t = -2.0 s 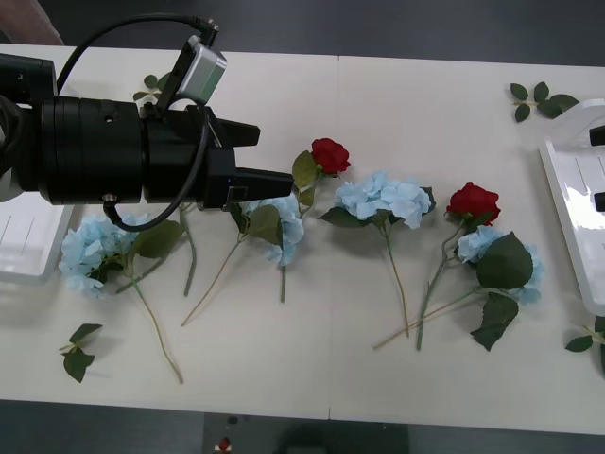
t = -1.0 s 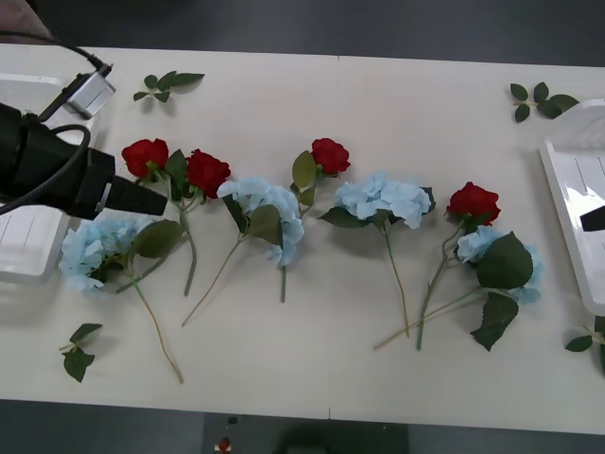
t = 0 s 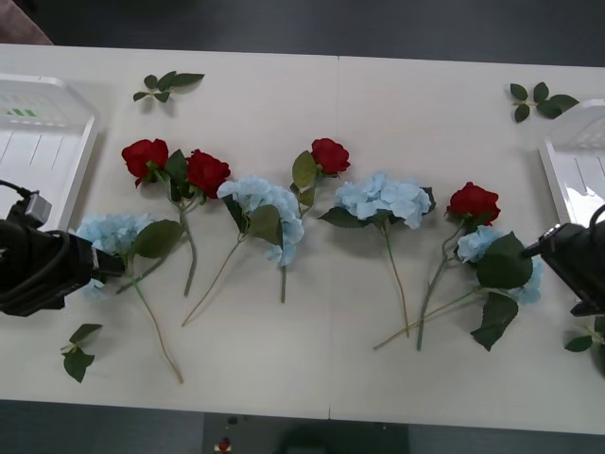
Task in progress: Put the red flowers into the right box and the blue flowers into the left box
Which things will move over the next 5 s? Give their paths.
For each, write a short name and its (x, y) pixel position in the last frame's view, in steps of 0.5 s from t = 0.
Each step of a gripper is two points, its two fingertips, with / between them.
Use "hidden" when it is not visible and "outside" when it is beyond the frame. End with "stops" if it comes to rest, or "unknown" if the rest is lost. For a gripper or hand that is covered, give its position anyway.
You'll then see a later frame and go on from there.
blue hydrangea: (121, 265) (121, 265) (121, 265) (121, 265) (121, 265) (121, 266) (120, 261) (85, 201) (12, 95) (4, 76) (22, 138)
blue hydrangea: (488, 283) (488, 283) (488, 283) (488, 283) (488, 283) (488, 283) (489, 286) (498, 272) (511, 223) (507, 146) (483, 75)
left gripper: (124, 268)/(98, 276) (143, 268)/(109, 284) (156, 272)/(119, 289) (158, 279)/(121, 294) (161, 282)/(124, 297) (156, 288)/(131, 299) (139, 285)/(131, 289) (98, 231)/(89, 234) (28, 136)/(19, 140) outside outside
right gripper: (522, 253)/(572, 311) (480, 268)/(525, 317) (453, 279)/(492, 326) (449, 298)/(479, 339) (441, 299)/(472, 338) (438, 305)/(460, 330) (450, 314)/(457, 322) (466, 307)/(473, 313) (492, 274)/(500, 278) (493, 218)/(502, 221) (443, 149)/(451, 152)

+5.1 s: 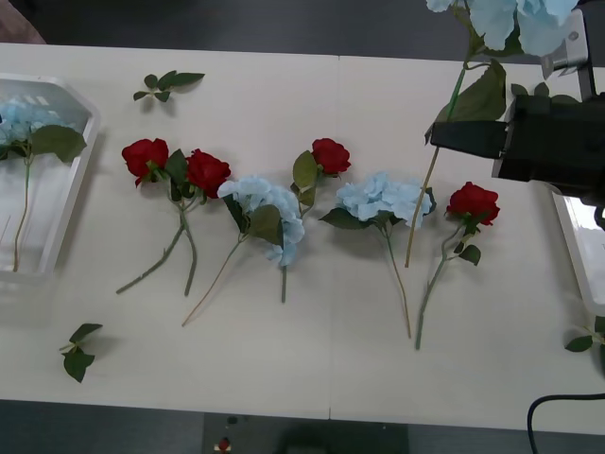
blue hydrangea: (477, 61) (401, 9) (320, 14) (335, 14) (337, 14) (339, 14) (330, 13) (304, 9) (68, 8) hidden hidden
left gripper: outside (90, 98)/(57, 102) (145, 152)/(121, 151) (220, 96)/(199, 135) (272, 100)/(249, 125) (324, 104)/(298, 116) (344, 108)/(319, 111) (318, 111)/(299, 113) (102, 94)/(91, 97) outside outside
right gripper: (430, 134)/(439, 138) (376, 37)/(385, 44) (320, 0)/(329, 0) (331, 0)/(338, 0) (332, 0)/(340, 0) (334, 0)/(341, 0) (332, 0)/(342, 2) (326, 0)/(343, 6) (326, 0)/(345, 15) (404, 80)/(442, 117) (456, 150)/(509, 197)

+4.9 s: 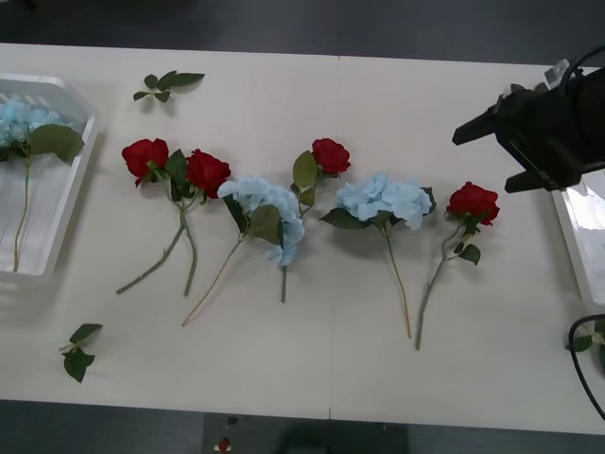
red rose: (460, 238) (460, 238) (460, 238) (460, 238) (460, 238) (460, 238) (463, 241) (531, 221) (599, 201) hidden hidden
red rose: (164, 191) (164, 191) (164, 191) (164, 191) (164, 191) (164, 191) (164, 191) (163, 193) (161, 196) (151, 138) (142, 80)
left gripper: outside outside (16, 146)/(0, 184) (73, 166)/(35, 201) (141, 189)/(98, 213) (167, 181)/(137, 200) (185, 184)/(155, 201) (183, 191)/(164, 201) (181, 197)/(173, 201) (171, 147)/(162, 152) (160, 97)/(151, 103)
right gripper: (454, 139)/(506, 186) (467, 193)/(522, 237) (452, 214)/(507, 247) (435, 229)/(483, 256) (425, 239)/(468, 264) (416, 244)/(459, 266) (441, 253)/(449, 257) outside outside outside outside

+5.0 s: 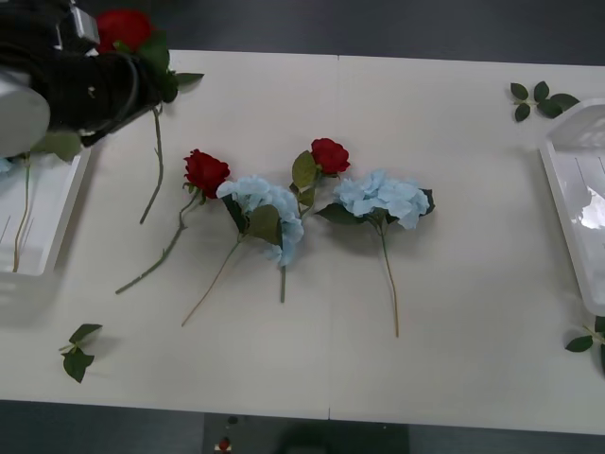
red rose: (142, 80) (127, 66) (364, 59) (394, 49) (424, 39) (442, 33) (442, 33) (441, 33) (453, 28) (500, 37) (558, 52)
left gripper: (160, 97)/(151, 103) (148, 88)/(141, 94) (375, 84)/(367, 90) (404, 58)/(396, 63) (433, 31)/(425, 35) (450, 15)/(442, 19) (450, 15)/(442, 19) (447, 16)/(441, 20) (467, 3)/(442, 13) (453, 1)/(425, 14) (348, 25)/(318, 47)
right gripper: outside outside outside outside outside (492, 126)/(475, 108) (431, 114)/(424, 109) (414, 109)/(423, 108) (423, 99)/(432, 100) (477, 108)/(485, 108) (542, 123)/(549, 123)

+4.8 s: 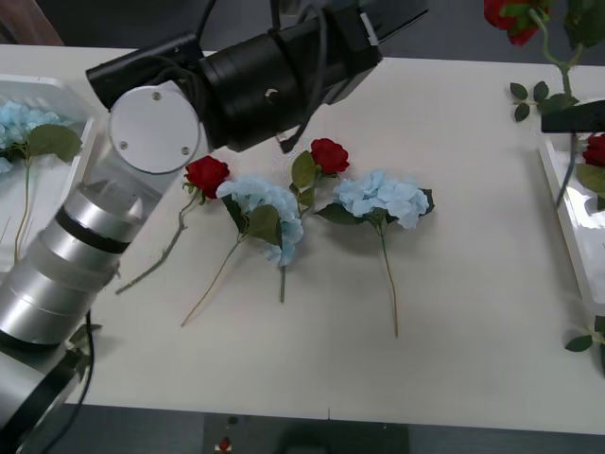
red rose: (191, 201) (191, 201) (191, 201) (191, 201) (191, 201) (191, 201) (191, 201) (192, 204) (207, 166) (251, 95) (373, 29)
left gripper: (425, 2)/(399, 21) (232, 60)/(198, 86) (205, 140)/(176, 150) (188, 205)/(162, 201) (207, 208)/(175, 201) (217, 213)/(182, 202) (210, 214)/(189, 206) (201, 212)/(191, 208) (213, 173)/(205, 170) (255, 96)/(246, 95) (366, 0)/(357, 0)
right gripper: (542, 123)/(549, 123) outside outside outside outside (562, 191)/(582, 192) (461, 213)/(486, 210) (392, 238)/(420, 235) (373, 251)/(401, 248) (373, 256)/(403, 251) (399, 238)/(427, 230)

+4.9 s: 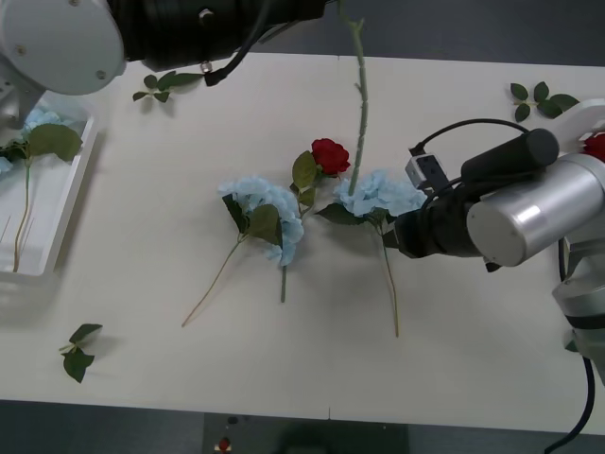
red rose: (355, 30) (444, 26) (497, 24) (497, 24) (497, 24) (496, 23) (502, 22) (520, 25) (576, 49) hidden hidden
left gripper: (348, 0)/(338, 0) (439, 0)/(431, 0) (493, 0)/(486, 0) (493, 0)/(486, 0) (493, 0)/(486, 0) (495, 0)/(484, 0) (500, 0)/(480, 0) (506, 0)/(475, 0) (466, 0)/(434, 0) (325, 77)/(294, 77) (214, 171)/(185, 169)
right gripper: (383, 240)/(411, 236) (461, 231)/(490, 209) (515, 220)/(532, 182) (508, 169)/(503, 135) (489, 103)/(476, 89) (478, 73)/(474, 73) (483, 75)/(488, 76) (503, 80)/(509, 81) outside outside outside

